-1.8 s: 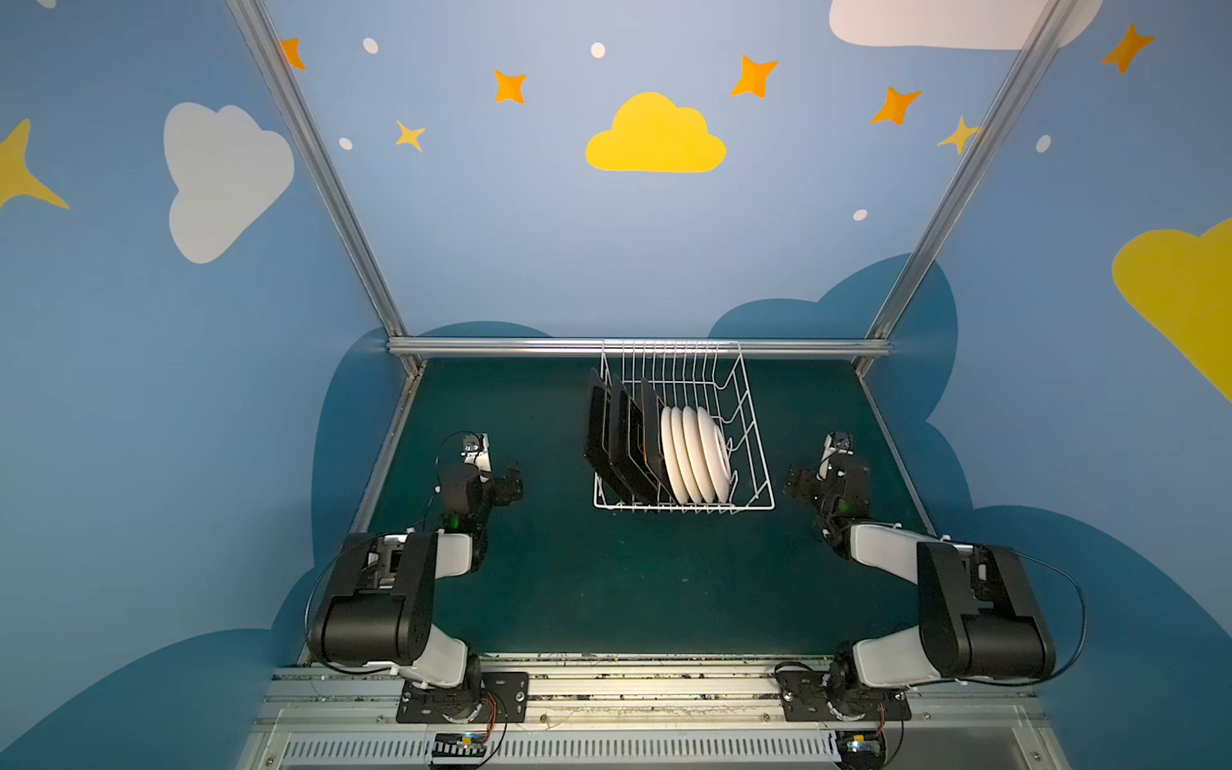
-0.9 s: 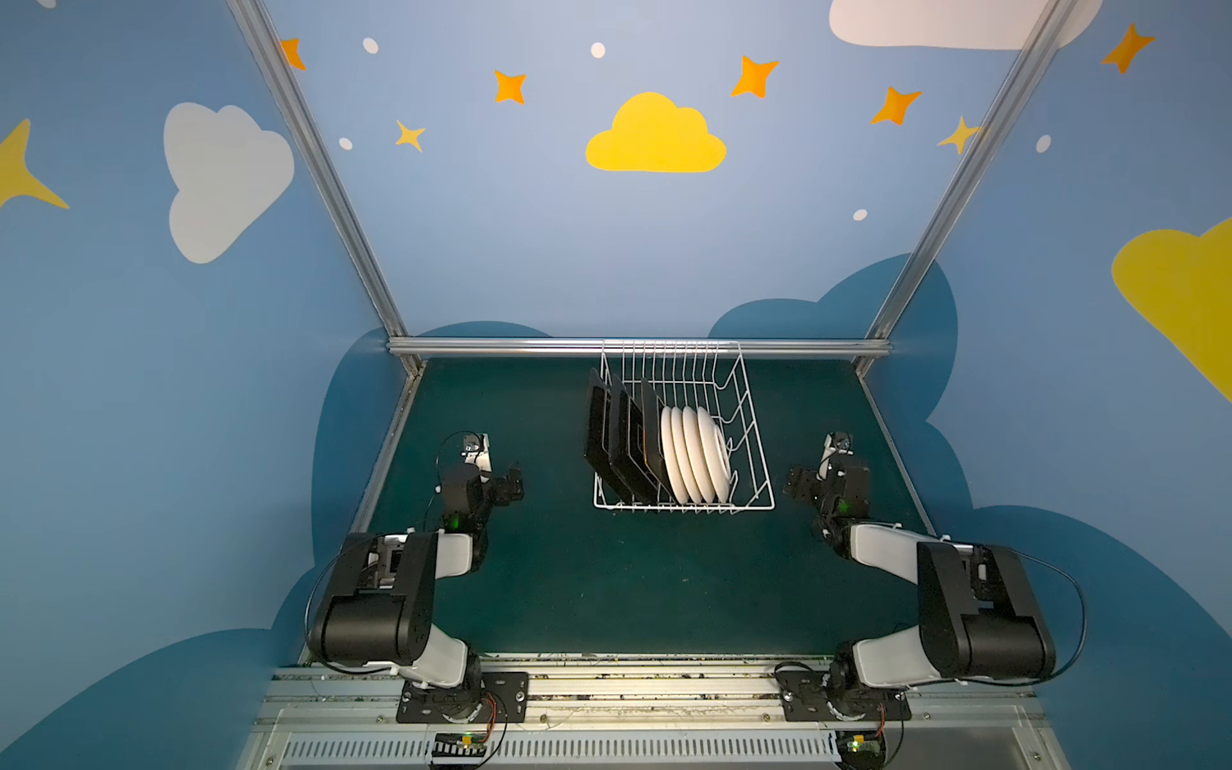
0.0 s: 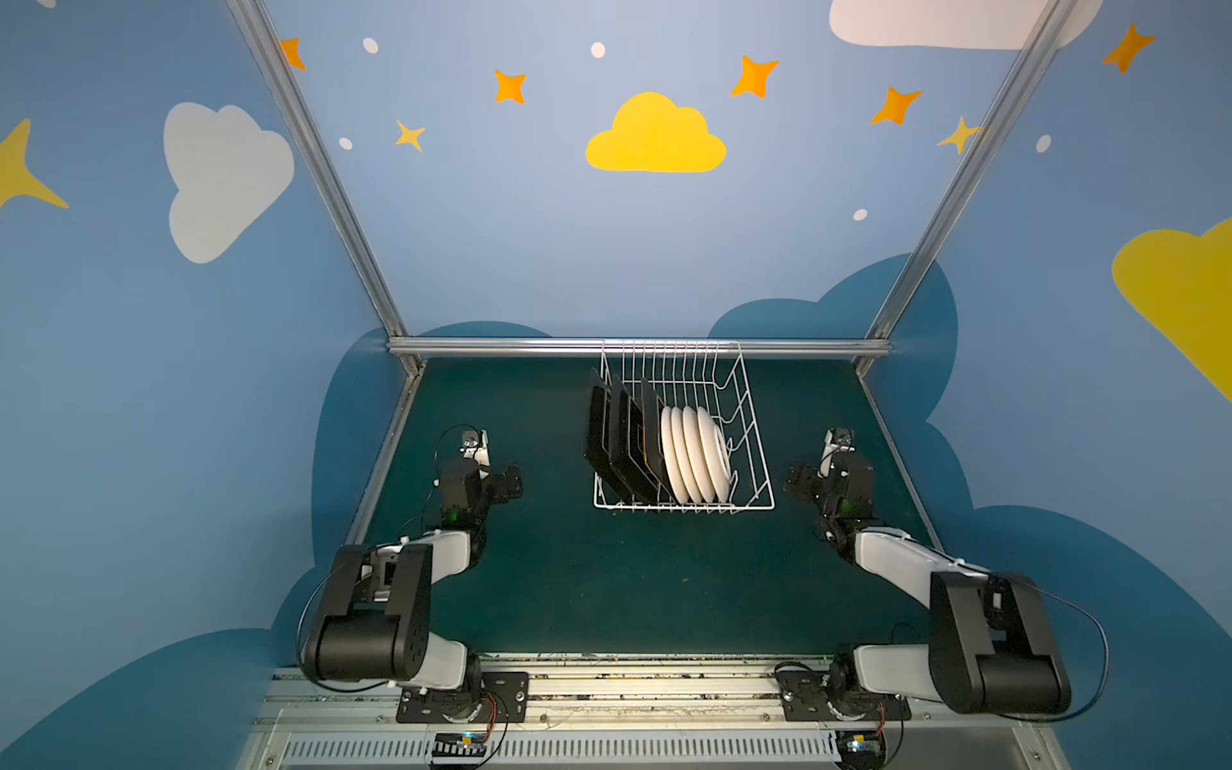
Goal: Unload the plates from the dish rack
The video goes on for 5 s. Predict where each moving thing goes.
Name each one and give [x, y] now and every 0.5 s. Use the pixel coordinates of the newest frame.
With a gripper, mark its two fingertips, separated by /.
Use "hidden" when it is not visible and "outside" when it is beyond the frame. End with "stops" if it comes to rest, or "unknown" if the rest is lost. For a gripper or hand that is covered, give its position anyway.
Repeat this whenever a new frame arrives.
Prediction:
robot's left gripper: [464, 461]/[510, 457] [456, 411]/[507, 410] [482, 406]/[530, 406] [530, 419]/[570, 416] [555, 428]/[585, 422] [565, 422]/[587, 418] [585, 422]/[604, 418] [594, 423]/[608, 419] stops
robot's right gripper: [794, 462]/[838, 471] [810, 444]/[857, 455] [803, 418]/[850, 421] [770, 420]/[810, 417] [756, 427]/[794, 422] [747, 429]/[786, 423] stops

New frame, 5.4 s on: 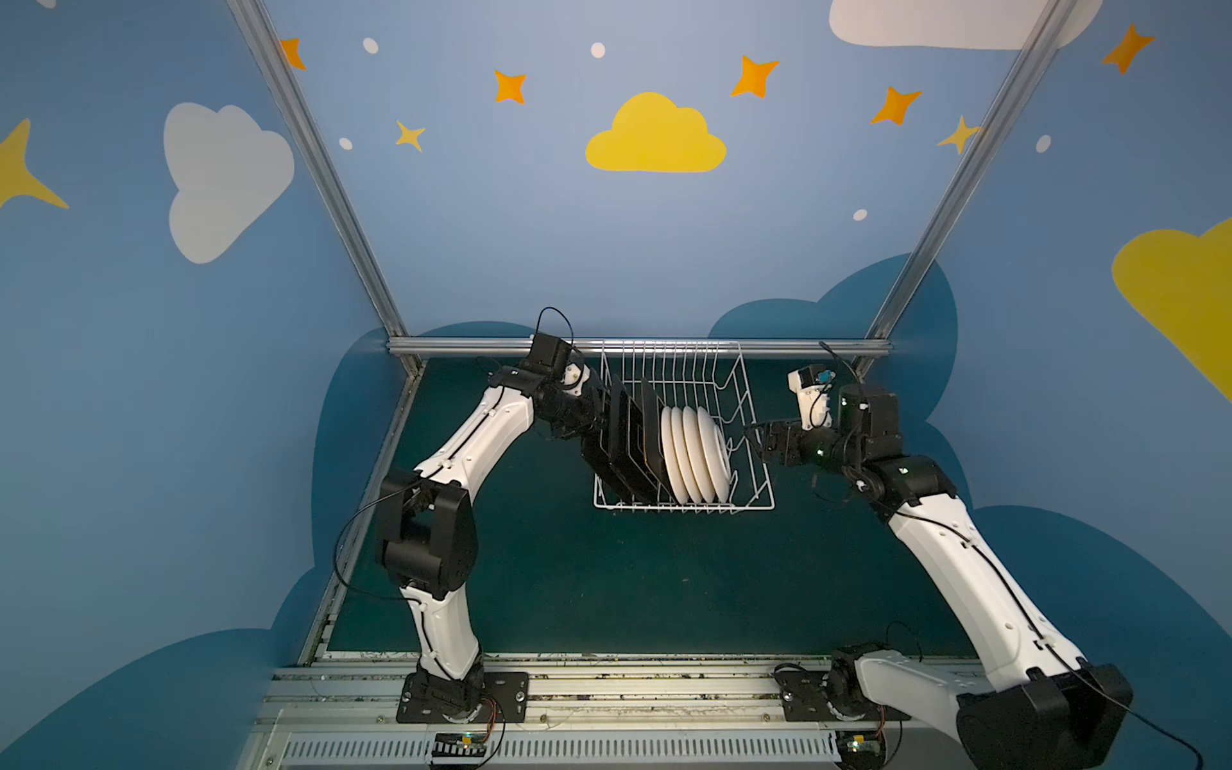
square floral plate with black underside: [606, 441] [606, 439] [604, 435] [593, 416] [570, 397] [551, 382] [563, 377] [592, 378] [615, 381] stops
robot's left gripper: [603, 421]/[607, 420] [602, 423]/[606, 421] [598, 417]/[602, 416] [590, 402]/[594, 401] [560, 385]/[564, 383] [538, 371]/[542, 371] [552, 382]/[557, 384] [580, 390]/[583, 395] [601, 393]/[602, 398] stops
robot's right gripper: [745, 430]/[784, 426] [744, 427]/[784, 423] [742, 426]/[781, 421] [733, 423]/[771, 418] [725, 415]/[760, 411] [716, 385]/[749, 388] [695, 368]/[723, 385] [679, 347]/[701, 371] [653, 360]/[673, 383] [646, 378]/[659, 395] [648, 388]/[649, 391]

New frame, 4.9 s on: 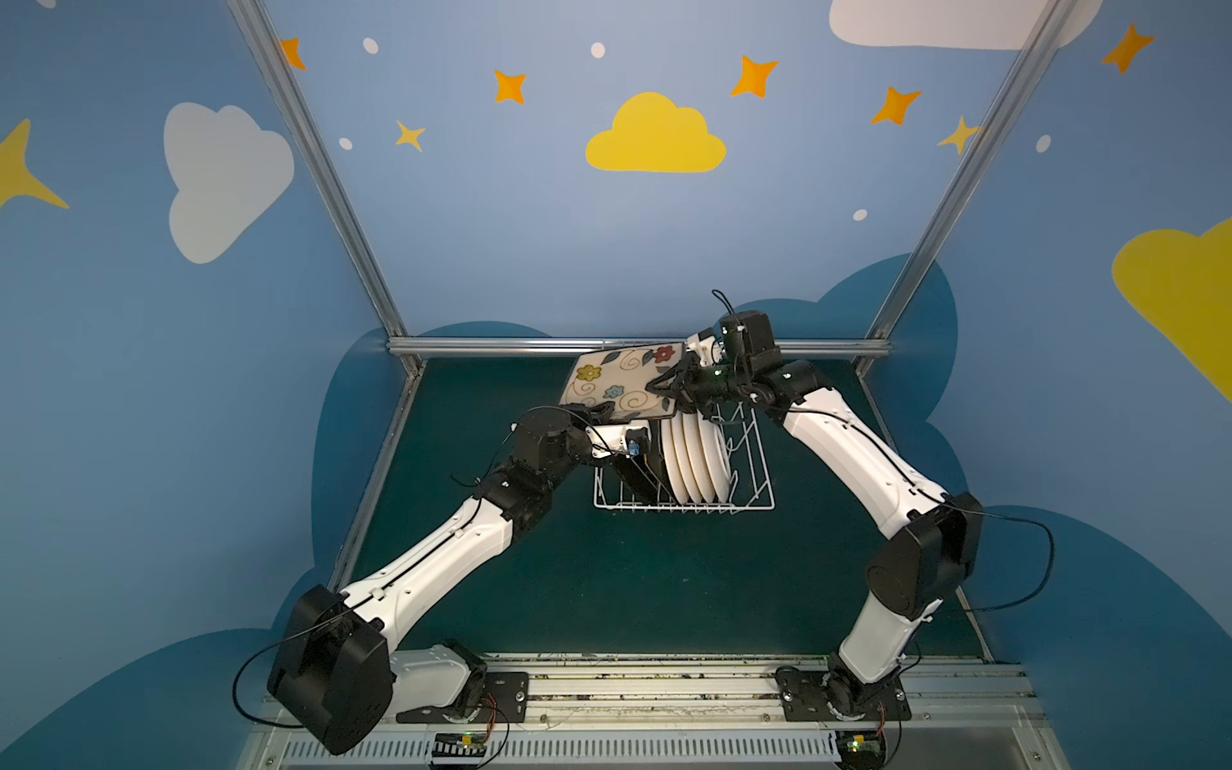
square floral plate with black underside: [624, 383] [624, 383] [622, 385] [645, 360] [665, 354] [656, 351] [640, 355] [633, 358] [633, 359] [631, 362] [610, 354]
robot's left gripper: [610, 396]/[611, 400] [612, 397]/[613, 402] [603, 369]/[621, 413] [584, 379]/[612, 427] [507, 338]/[560, 362] [556, 364]/[578, 351] [599, 359]/[612, 348] [605, 365]/[611, 356] [604, 359]/[605, 358] [603, 362]/[604, 360] [584, 357]/[585, 355]
robot's right gripper: [646, 389]/[650, 394] [649, 390]/[650, 393] [647, 391]/[649, 394] [670, 366]/[671, 369] [693, 361]/[695, 364] [684, 357]/[685, 358] [668, 362]/[669, 364] [662, 365]/[662, 367] [659, 363]/[660, 365] [656, 359]/[661, 368] [664, 351]/[676, 366]

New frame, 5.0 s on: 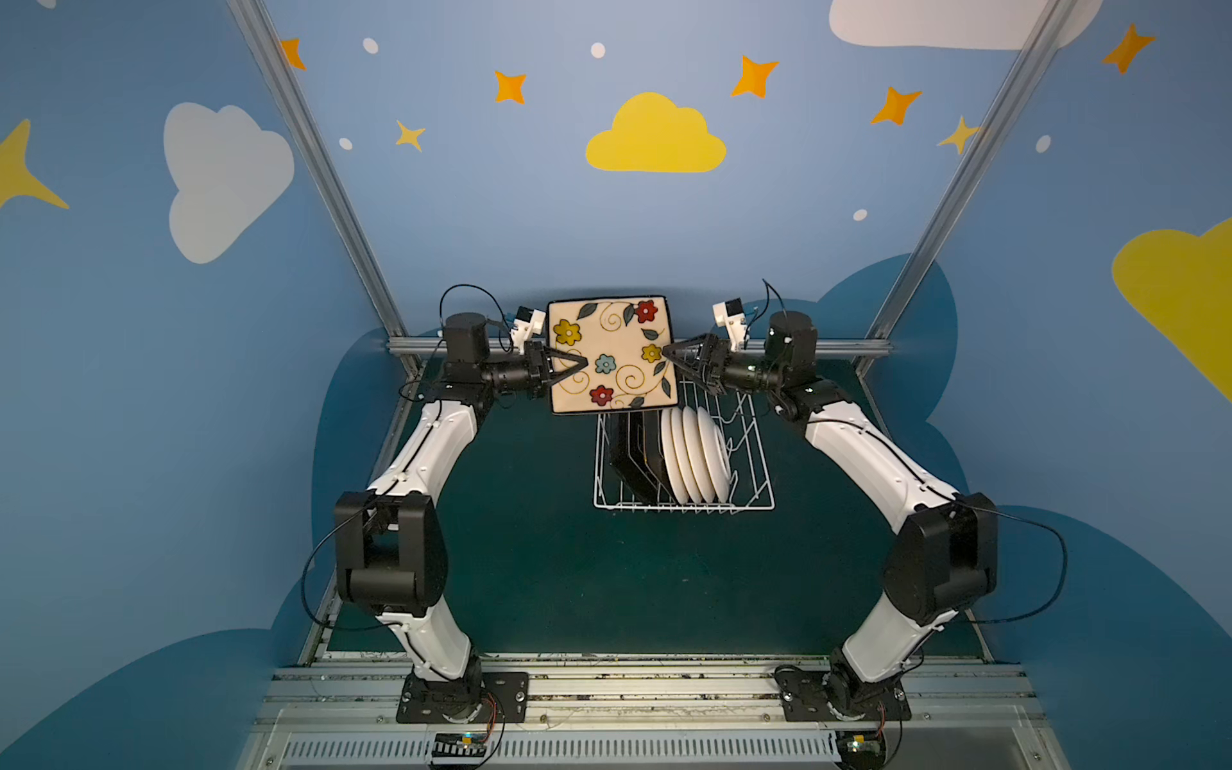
square floral plate with black underside: [610, 354] [552, 346] [513, 375] [509, 411] [516, 416] [520, 422] [520, 429] stops
robot's left gripper: [584, 357]/[585, 355] [515, 344]/[517, 342] [484, 381]/[487, 380] [482, 415]/[485, 413] [490, 419]/[493, 417] [496, 421]/[499, 420] [496, 432]/[503, 427] [480, 438]/[499, 427] [471, 438]/[501, 421] [454, 405]/[489, 388] [501, 374]/[539, 363]
robot's right gripper: [664, 351]/[676, 366] [677, 366]/[699, 369] [665, 411]/[695, 391] [660, 430]/[692, 402] [661, 431]/[693, 403] [663, 437]/[695, 409] [665, 438]/[697, 411] [664, 439]/[697, 411] [664, 439]/[698, 411] [672, 440]/[707, 413] [678, 439]/[714, 416]

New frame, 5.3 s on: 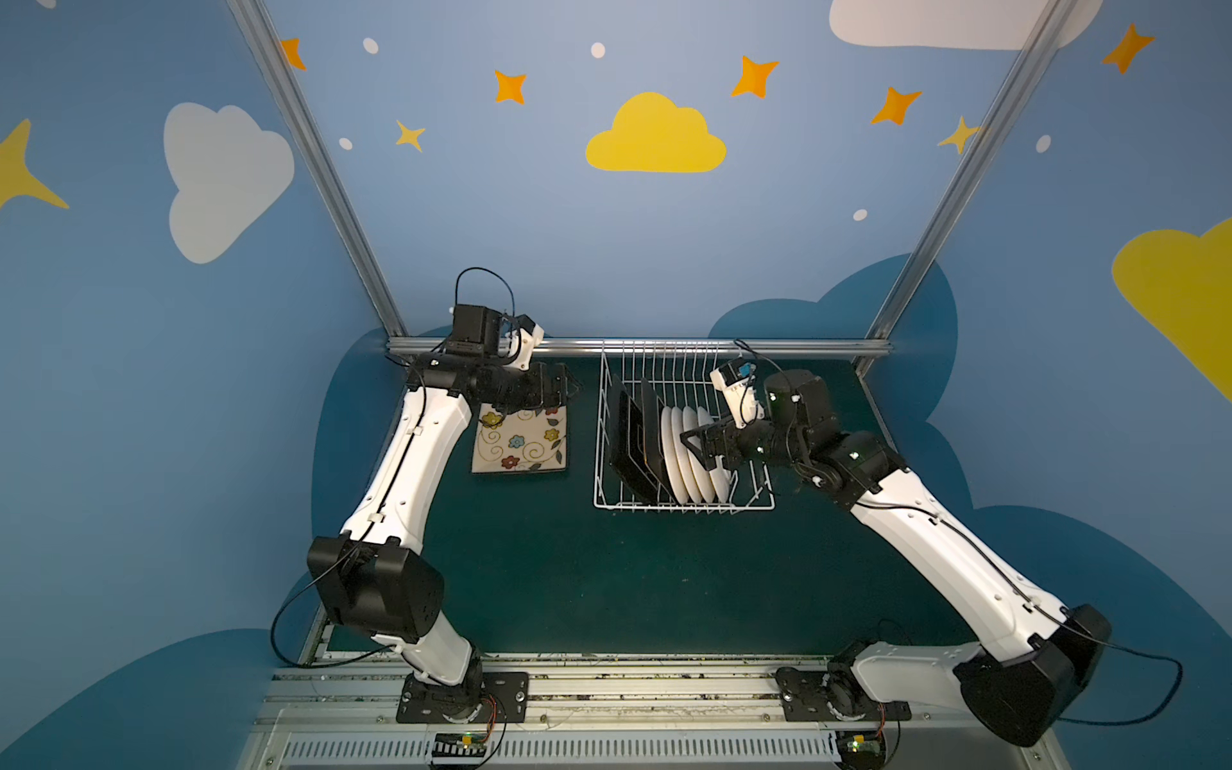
square floral plate with black underside: [635, 445] [635, 445] [635, 445] [635, 445] [634, 445] [633, 443] [633, 441] [631, 438] [626, 434] [616, 421] [603, 406]
robot's left gripper: [536, 390]/[577, 384] [576, 418]/[610, 412] [599, 427]/[627, 421] [612, 428]/[633, 424] [619, 426]/[632, 423] [628, 424]/[633, 422] [628, 423]/[632, 422] [626, 422]/[631, 421] [618, 415]/[622, 413] [611, 406]/[615, 403] [587, 399]/[592, 397]

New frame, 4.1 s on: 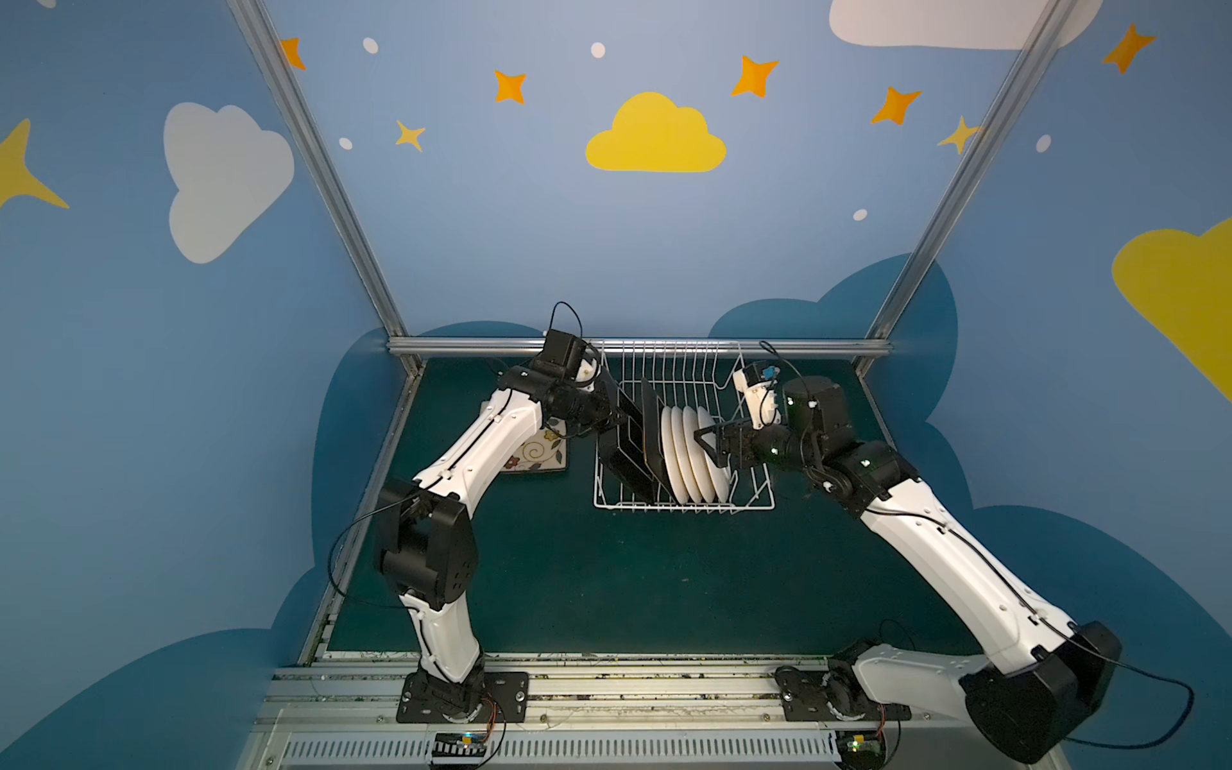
square floral plate with black underside: [626, 433] [613, 418] [601, 404] [584, 385] [574, 377] [584, 390] [597, 393] [606, 385] [608, 389] [606, 393] [621, 389]
robot's left gripper: [617, 414]/[621, 412] [609, 405]/[614, 402] [586, 397]/[590, 395] [576, 365]/[581, 365] [561, 376]/[567, 378] [574, 396]/[578, 401] [590, 407]/[592, 412] [597, 398]/[599, 403] [598, 402]/[600, 407] [596, 398]/[601, 413] [586, 371]/[606, 416]
robot's right gripper: [697, 435]/[734, 426] [695, 434]/[731, 424] [690, 429]/[725, 421] [686, 405]/[719, 402] [689, 379]/[719, 390] [675, 353]/[699, 377] [648, 358]/[667, 386] [630, 376]/[643, 397] [633, 391]/[636, 397] [632, 394]/[635, 399] [643, 392]/[645, 396]

